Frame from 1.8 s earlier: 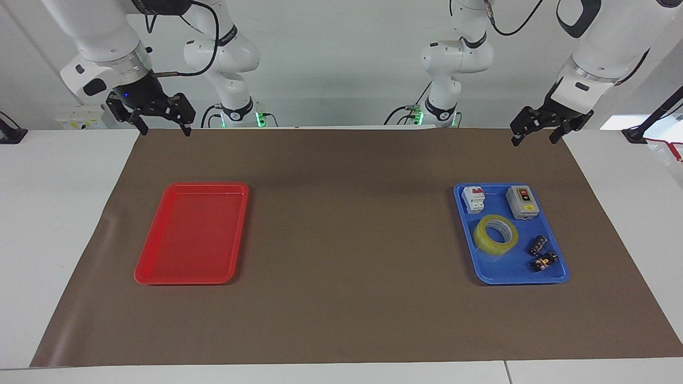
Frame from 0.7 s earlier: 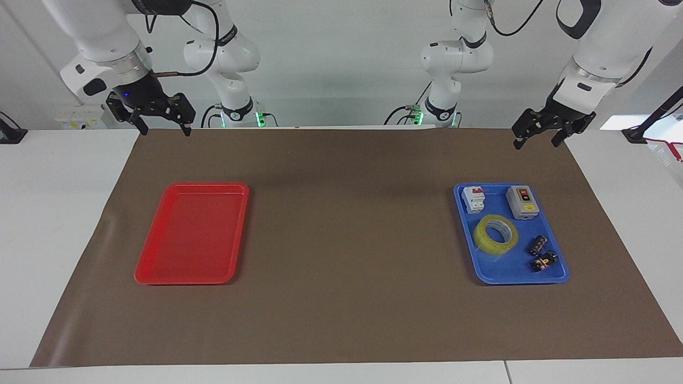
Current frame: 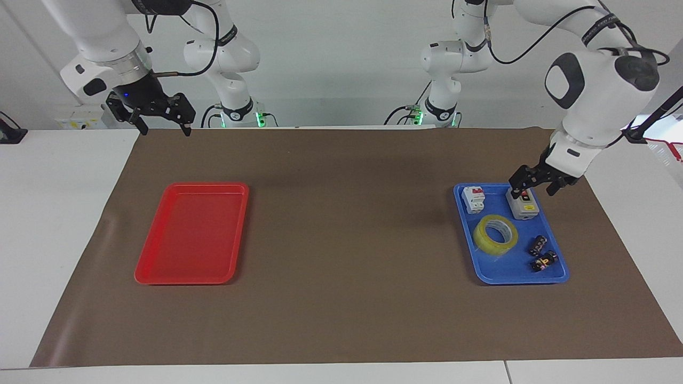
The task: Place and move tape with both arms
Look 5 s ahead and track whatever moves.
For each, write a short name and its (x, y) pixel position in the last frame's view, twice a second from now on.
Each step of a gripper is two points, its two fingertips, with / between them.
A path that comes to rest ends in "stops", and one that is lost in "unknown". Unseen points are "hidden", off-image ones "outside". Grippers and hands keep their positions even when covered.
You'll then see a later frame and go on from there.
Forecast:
yellow tape roll: (495, 235) (495, 235) (495, 235) (497, 232) (450, 228) (375, 224) (344, 222) (336, 221) stops
robot's left gripper: (517, 195)/(550, 192) (503, 226)/(531, 222) (500, 235)/(519, 232) (510, 231)/(516, 230) (471, 225)/(478, 224) (384, 222)/(390, 221) (348, 218)/(355, 217) (348, 219)/(354, 218) (351, 219)/(376, 214) (429, 207)/(460, 199) (505, 166)/(539, 161)
robot's right gripper: (147, 131)/(187, 132) (147, 131)/(187, 132) (147, 131)/(187, 132) (147, 131)/(187, 132) (147, 131)/(187, 132) (147, 131)/(187, 132) (147, 131)/(187, 132) (147, 131)/(187, 132) (147, 132)/(187, 132) (161, 146)/(201, 145) (267, 179)/(302, 173)

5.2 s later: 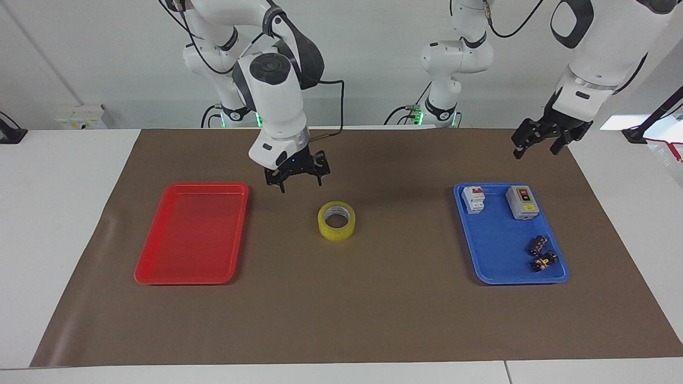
yellow tape roll: (336, 221) (336, 221) (336, 221) (335, 218) (331, 217) (293, 213) (223, 218) (193, 224) stops
robot's right gripper: (284, 190)/(318, 184) (298, 203)/(328, 196) (304, 222)/(331, 214) (312, 225)/(328, 220) (316, 224)/(322, 222) (273, 217)/(280, 217) (196, 222)/(205, 221) (168, 230)/(176, 229) (175, 230)/(183, 229) stops

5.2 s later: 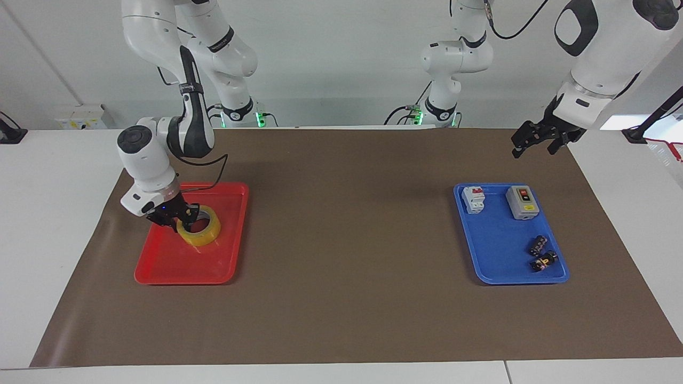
robot's right gripper: (178, 230)/(187, 229) (148, 224)/(183, 223) (155, 181)/(193, 187) (140, 142)/(178, 150) (147, 139)/(185, 146) (148, 137)/(186, 144) (145, 137)/(183, 144) (145, 135)/(183, 141) (145, 125)/(184, 129) stops

